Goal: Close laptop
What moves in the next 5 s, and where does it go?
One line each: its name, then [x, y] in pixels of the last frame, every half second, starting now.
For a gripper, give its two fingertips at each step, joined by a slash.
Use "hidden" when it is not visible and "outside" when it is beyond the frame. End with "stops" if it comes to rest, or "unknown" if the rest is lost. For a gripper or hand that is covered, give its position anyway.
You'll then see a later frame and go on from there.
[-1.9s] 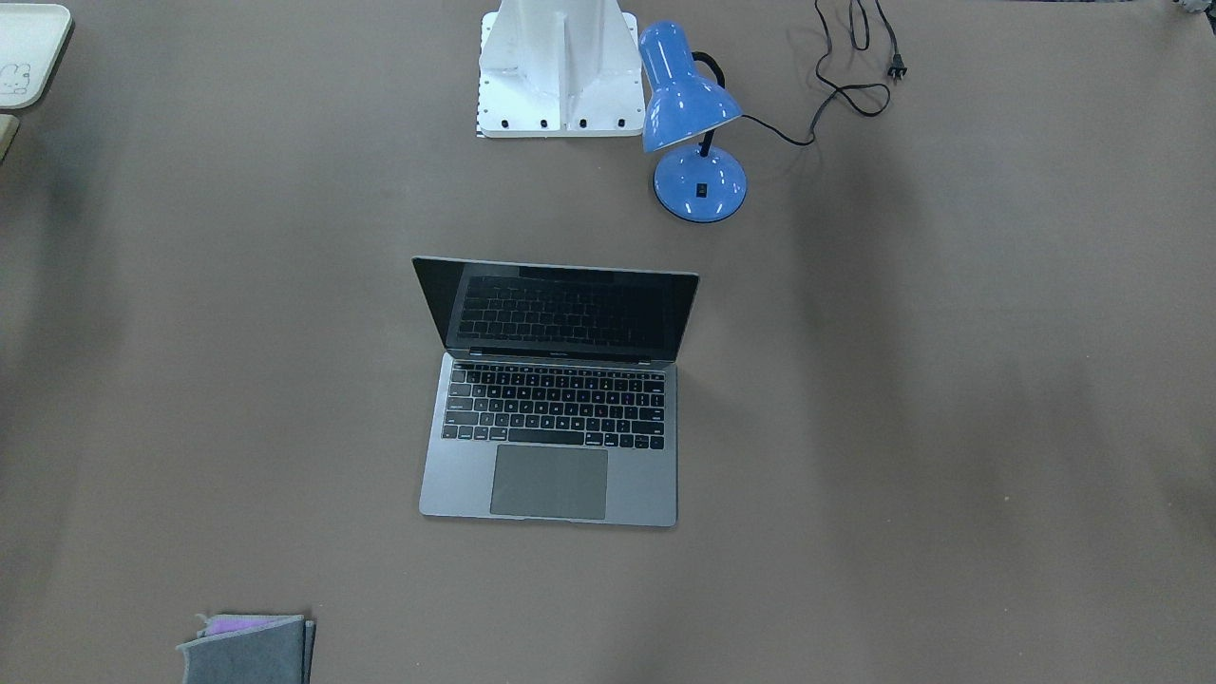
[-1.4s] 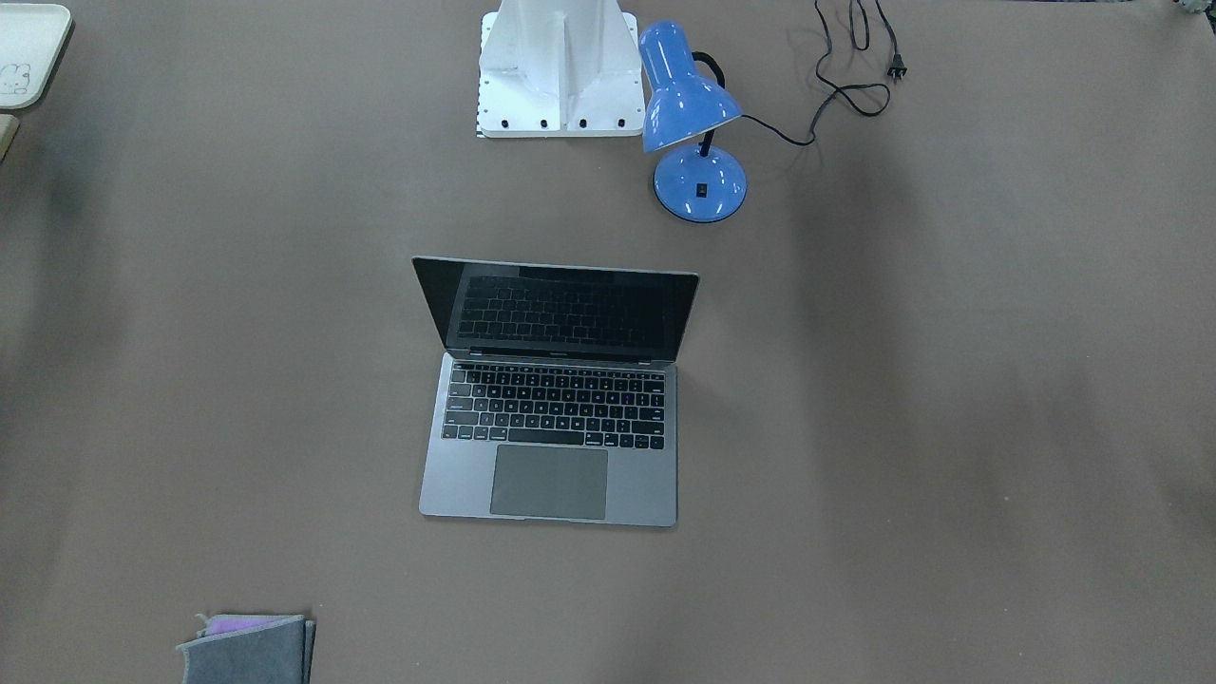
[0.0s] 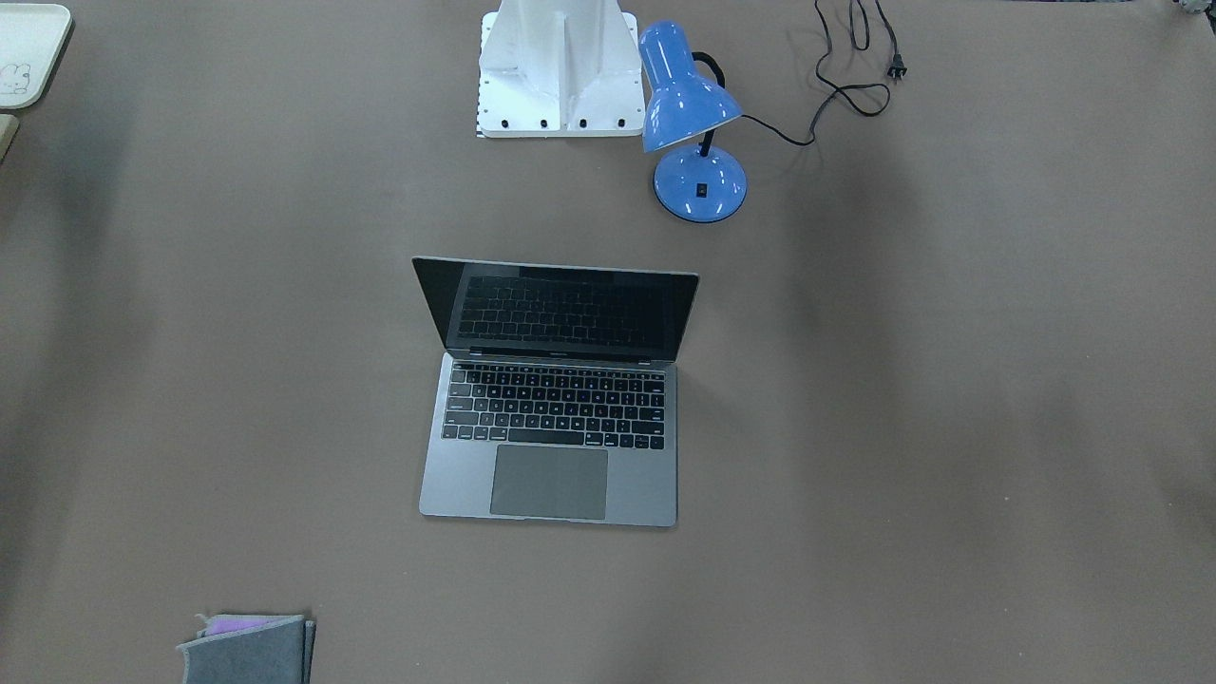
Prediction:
robot's left gripper: outside outside outside outside outside [1178, 309]/[1122, 285] [1056, 302]/[999, 271] [962, 280]/[935, 263] [857, 252]/[856, 252] [764, 240]/[764, 240] [690, 231]/[690, 231]
robot's right gripper: outside outside outside outside outside [145, 216]/[94, 231] [281, 218]/[223, 227] [313, 202]/[297, 204] [346, 181]/[346, 181] [425, 155]/[425, 155] [452, 163]/[452, 163]

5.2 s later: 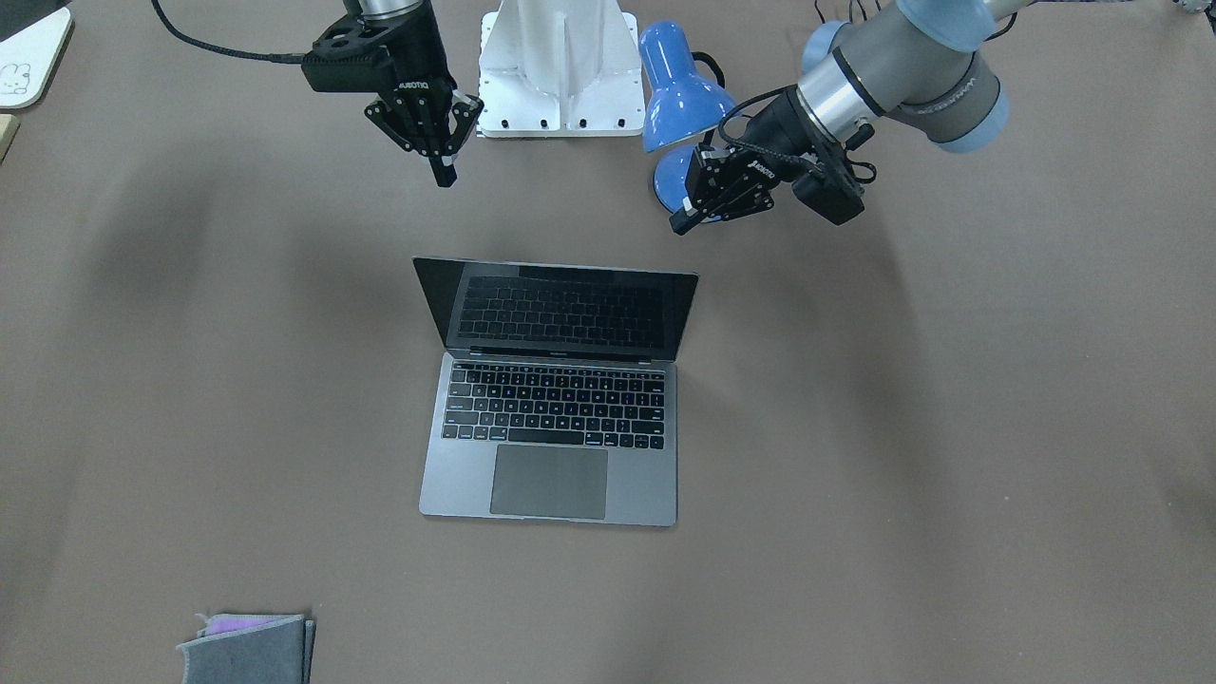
silver laptop: [555, 389] [555, 389] [555, 389] [555, 392] [555, 395] [555, 400] [555, 404] [555, 406] [553, 417] [552, 429] [551, 435]
robot's left gripper: [675, 229]/[674, 229] [661, 225]/[661, 225] [653, 236]/[653, 236] [651, 261]/[650, 261] [668, 280]/[668, 280] [663, 294]/[662, 294] [661, 297]/[660, 297] [656, 302]/[655, 302] [658, 325]/[658, 325] [661, 346]/[661, 346] [659, 375]/[659, 375]
robot's right gripper: [450, 185]/[450, 185] [453, 238]/[453, 238] [447, 262]/[447, 262] [442, 267]/[442, 267] [443, 270]/[443, 270] [440, 280]/[440, 280] [440, 282]/[440, 282] [444, 292]/[444, 292] [443, 315]/[443, 315] [443, 348]/[443, 348] [449, 402]/[449, 402]

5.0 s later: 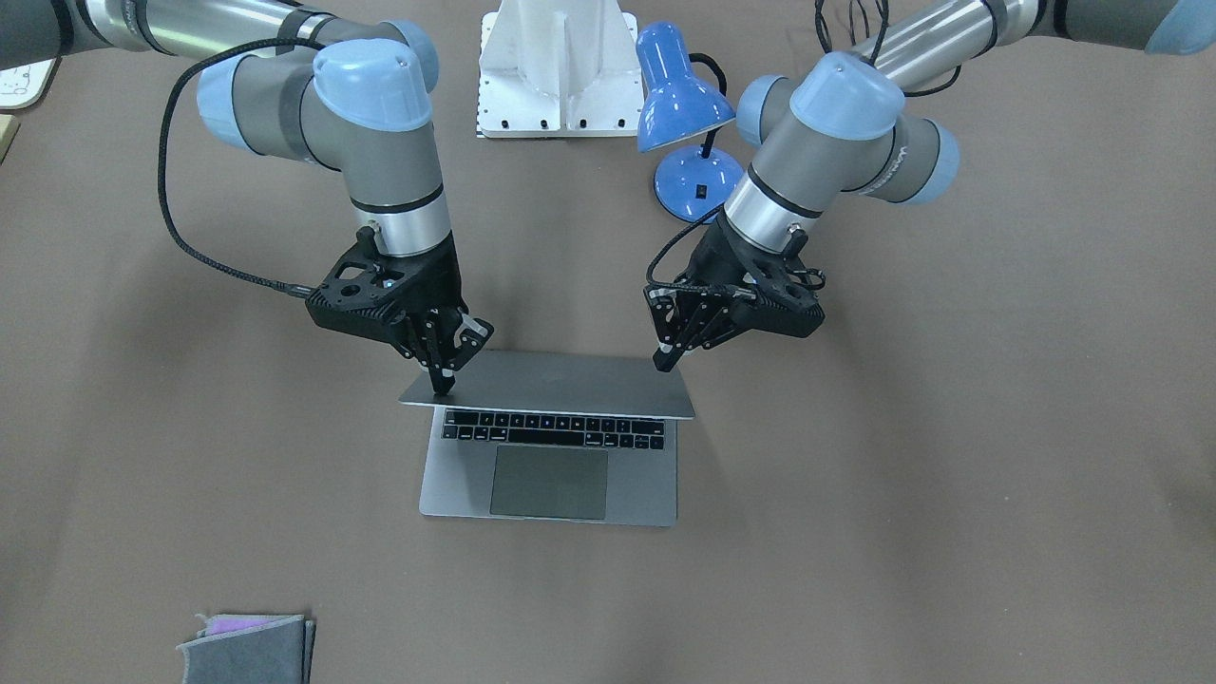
robot's left gripper: [659, 378]/[659, 378] [663, 441]/[663, 441] [672, 495]/[672, 495] [688, 527]/[687, 527] [682, 521]/[682, 521] [669, 513]/[669, 513] [663, 520]/[662, 520] [690, 455]/[690, 455] [793, 348]/[792, 348] [965, 321]/[906, 313] [1208, 289]/[1119, 274]
robot's right gripper: [449, 405]/[449, 405] [456, 440]/[456, 440] [463, 460]/[463, 460] [474, 481]/[474, 481] [479, 496]/[479, 496] [481, 496]/[481, 496] [483, 497]/[483, 497] [444, 432]/[444, 432] [372, 367]/[349, 365] [278, 309]/[192, 310] [121, 277]/[24, 286]

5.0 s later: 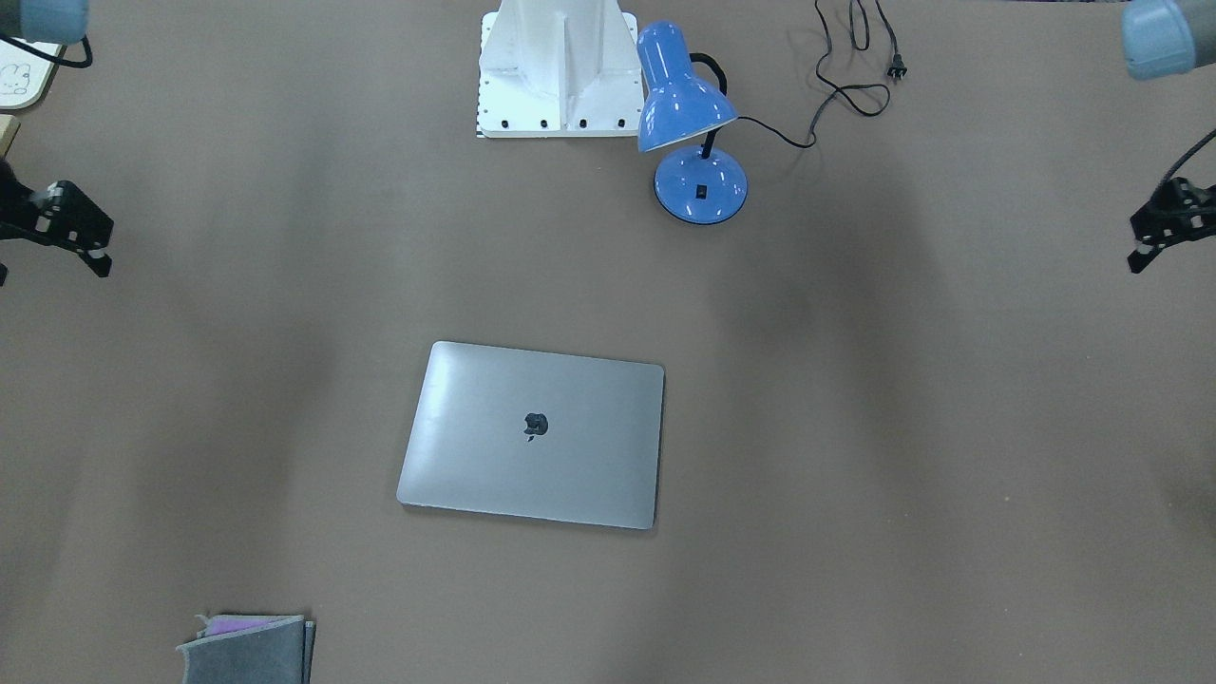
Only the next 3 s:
robot's left gripper: outside/[1132, 271] outside outside outside outside stops
robot's right gripper: [108, 274]/[11, 284] outside outside outside stops

